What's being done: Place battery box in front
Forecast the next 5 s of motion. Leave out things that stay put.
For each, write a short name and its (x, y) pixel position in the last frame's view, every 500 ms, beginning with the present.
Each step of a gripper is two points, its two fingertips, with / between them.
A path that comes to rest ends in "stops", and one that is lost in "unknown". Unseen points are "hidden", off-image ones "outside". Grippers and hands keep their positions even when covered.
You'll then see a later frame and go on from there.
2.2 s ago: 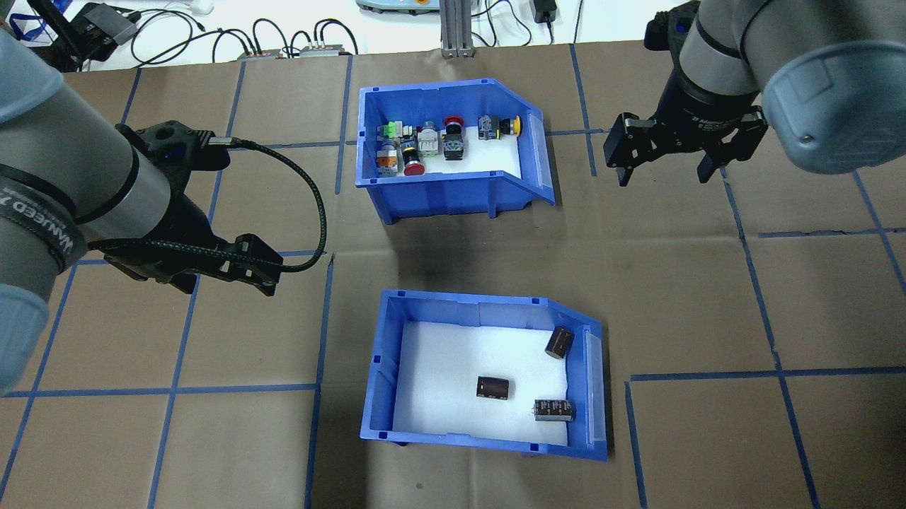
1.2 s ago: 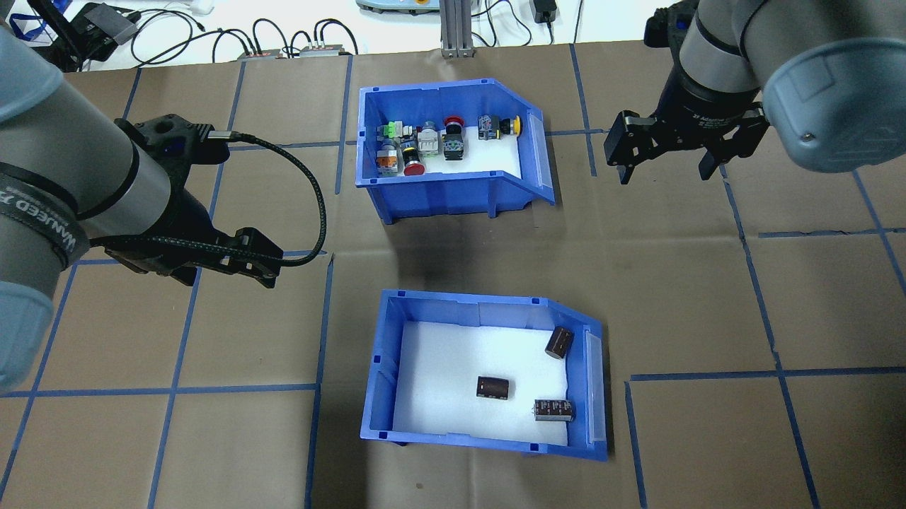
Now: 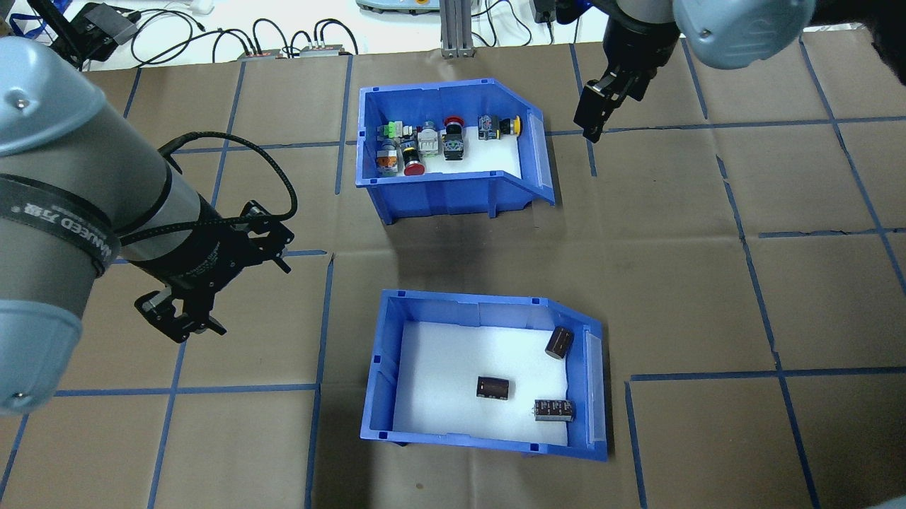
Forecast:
blue bin with black batteries: (484, 375) (484, 375) (484, 375) (484, 375) (484, 375) (484, 375) (502, 387) (487, 355) (429, 289) (404, 219) (426, 167)
blue bin with colorful push buttons: (453, 150) (453, 150) (453, 150) (453, 150) (453, 150) (453, 151) (469, 132) (541, 95) (631, 71) (704, 94) (734, 136)
robot's left gripper: (223, 325)/(283, 270) (307, 378)/(343, 311) (379, 450)/(407, 377) (407, 479)/(429, 409) (427, 481)/(445, 419) (447, 458)/(450, 448) (455, 441)/(455, 441) (447, 413)/(447, 413) (390, 343)/(390, 343) (384, 269)/(384, 269) (418, 193)/(418, 193)
robot's right gripper: (590, 138)/(631, 100) (504, 128)/(520, 80) (434, 158)/(437, 112) (433, 193)/(430, 152) (435, 206)/(434, 185) (434, 194)/(434, 191) (441, 174)/(441, 171) (521, 126)/(521, 123) (623, 98)/(622, 95) (715, 120)/(714, 118) (757, 171)/(755, 168)

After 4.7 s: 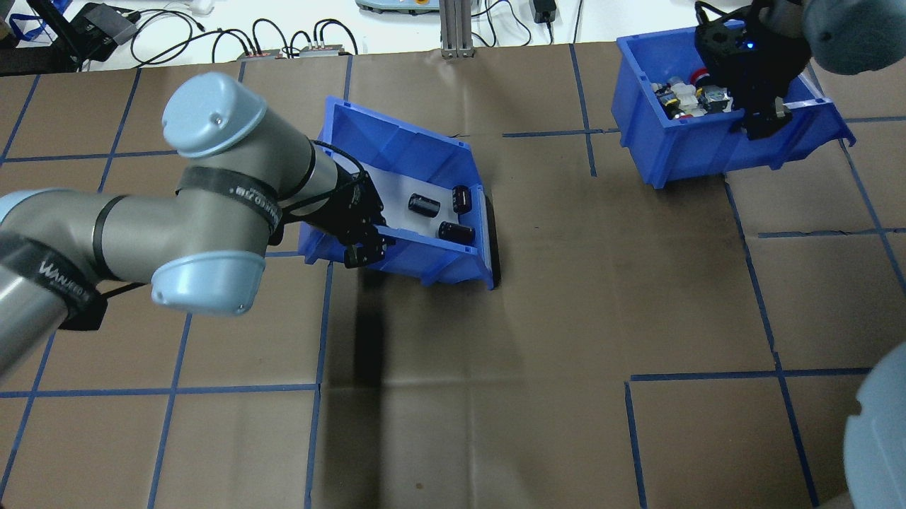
blue bin with black batteries: (401, 197) (439, 152) (468, 132) (480, 127) (484, 126) (461, 140) (460, 149) stops
blue bin with colorful push buttons: (728, 106) (738, 150) (741, 177) (743, 185) (739, 194) (730, 218) (693, 249) (651, 279) (607, 297) (560, 306) (530, 313)
robot's left gripper: (393, 240)/(393, 240) (429, 178)/(429, 177) (452, 164)/(452, 164) (463, 156)/(463, 156) (466, 170)/(465, 139) (436, 157)/(437, 110) (419, 147)/(422, 99) (356, 165)/(388, 116) (267, 184)/(334, 151) (193, 181)/(270, 179) (163, 209)/(244, 213)
robot's right gripper: (736, 136)/(734, 133) (757, 188)/(755, 185) (746, 225)/(744, 221) (742, 236)/(741, 232) (742, 246)/(740, 242) (734, 274)/(733, 270) (694, 309)/(692, 305) (651, 342)/(650, 337) (596, 367)/(595, 362) (544, 378)/(544, 373) (513, 384)/(513, 378)

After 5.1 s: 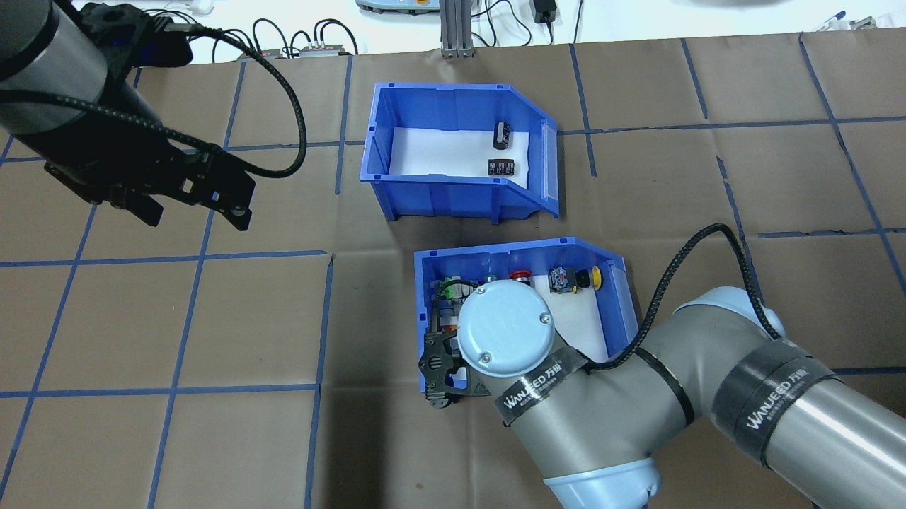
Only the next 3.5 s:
robot's left gripper: (163, 218)/(244, 223) (174, 231)/(251, 238) (154, 229)/(234, 239) (169, 226)/(247, 235) stops
robot's right gripper: (512, 388)/(510, 377) (503, 419)/(497, 355) (494, 391)/(494, 325) (513, 336)/(532, 272) (567, 255)/(619, 214) (610, 178)/(683, 165) (616, 163)/(690, 158) (619, 165)/(693, 161)

